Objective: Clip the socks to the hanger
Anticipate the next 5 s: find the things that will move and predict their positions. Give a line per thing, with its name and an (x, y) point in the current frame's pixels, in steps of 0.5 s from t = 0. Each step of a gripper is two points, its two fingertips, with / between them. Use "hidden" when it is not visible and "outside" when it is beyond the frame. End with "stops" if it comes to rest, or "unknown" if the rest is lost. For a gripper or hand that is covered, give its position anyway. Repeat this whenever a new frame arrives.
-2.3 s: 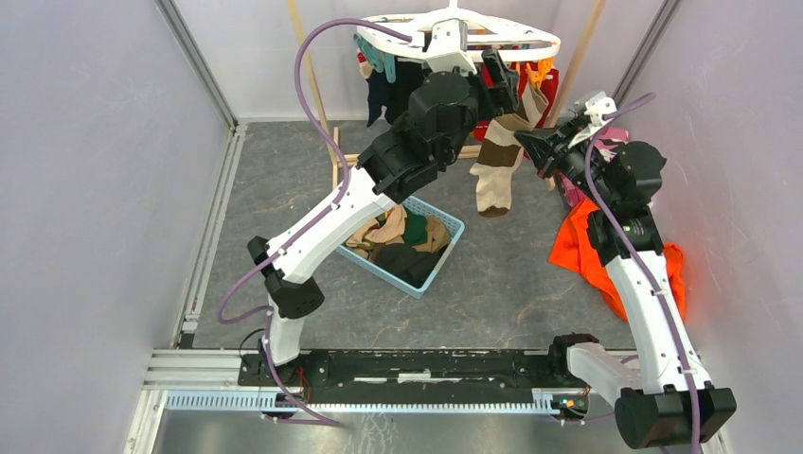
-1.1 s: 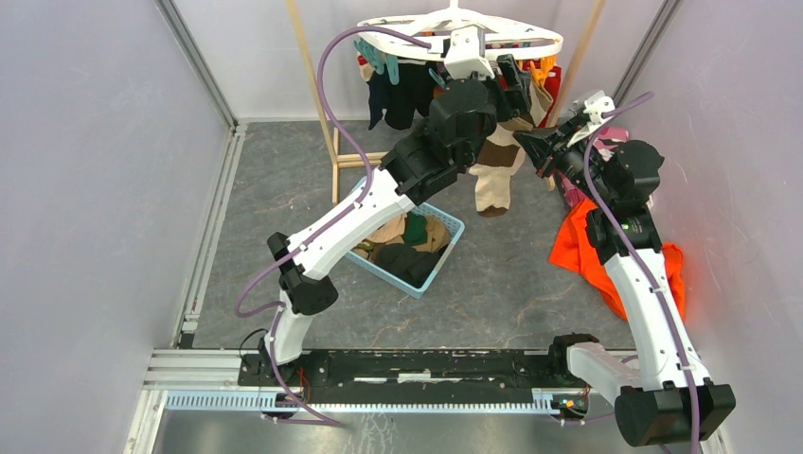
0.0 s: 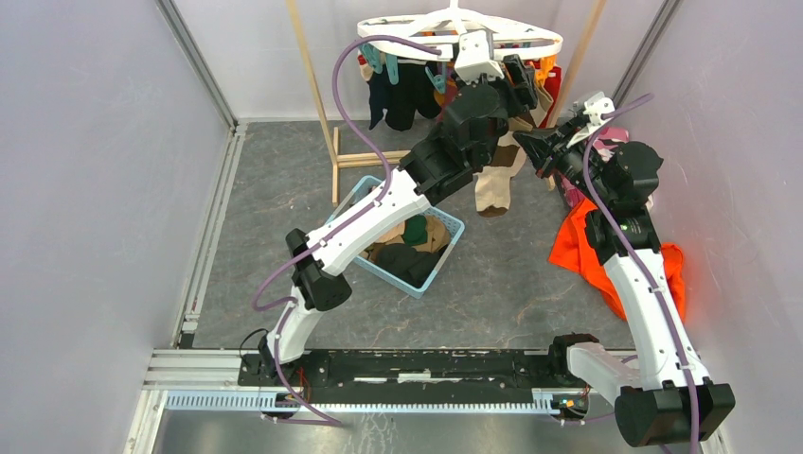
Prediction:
robot's left gripper: (500, 74)/(530, 68) (499, 64)/(523, 59) (504, 62)/(518, 59) (504, 63)/(517, 61) (501, 64)/(513, 61) (500, 66)/(512, 63) (498, 69)/(510, 66) (496, 72)/(508, 70) (494, 69)/(506, 67) (497, 72)/(509, 70) (496, 77)/(508, 76)
robot's right gripper: (518, 130)/(518, 130) (518, 131)/(518, 131) (517, 132)/(517, 132) (520, 123)/(520, 123) (523, 116)/(523, 116) (522, 116)/(522, 116) (521, 116)/(521, 116) (522, 115)/(522, 115) (523, 114)/(523, 114) (520, 111)/(520, 111) (514, 119)/(514, 119)

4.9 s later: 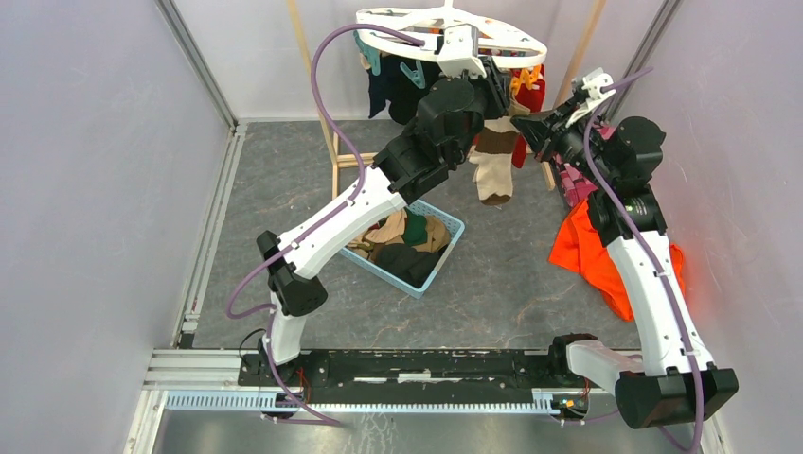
beige and brown striped sock: (496, 154) (500, 159) (505, 164) (508, 170) (498, 166) (498, 159) (495, 161) (493, 159) (495, 160) stops

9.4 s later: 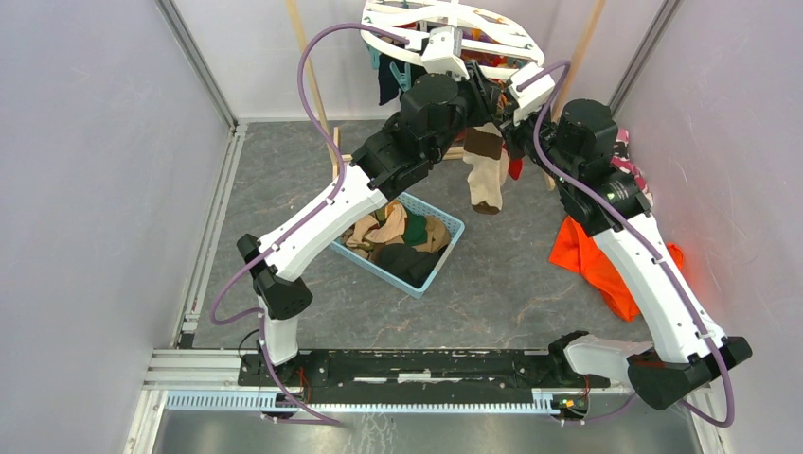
beige and brown striped sock: (486, 159) (487, 157) (488, 155) (488, 155) (488, 155) (491, 153) (494, 148) (498, 143) (500, 143) (513, 139) (513, 136)
robot's left gripper: (488, 88)/(499, 86) (488, 88)/(499, 86) (490, 88)/(501, 87) (489, 89)/(500, 87) (488, 90)/(499, 89) (486, 92)/(497, 90) (475, 94)/(505, 89) (461, 113)/(497, 112) (423, 179)/(453, 197) (365, 200)/(392, 203) (332, 188)/(358, 184)
robot's right gripper: (496, 116)/(496, 116) (498, 122)/(498, 122) (498, 114)/(498, 114) (498, 112)/(498, 112) (496, 111)/(496, 111) (495, 111)/(495, 111) (496, 110)/(496, 110) (492, 123)/(516, 106) (529, 180)/(561, 155) (568, 192)/(605, 185) (596, 169)/(636, 171)

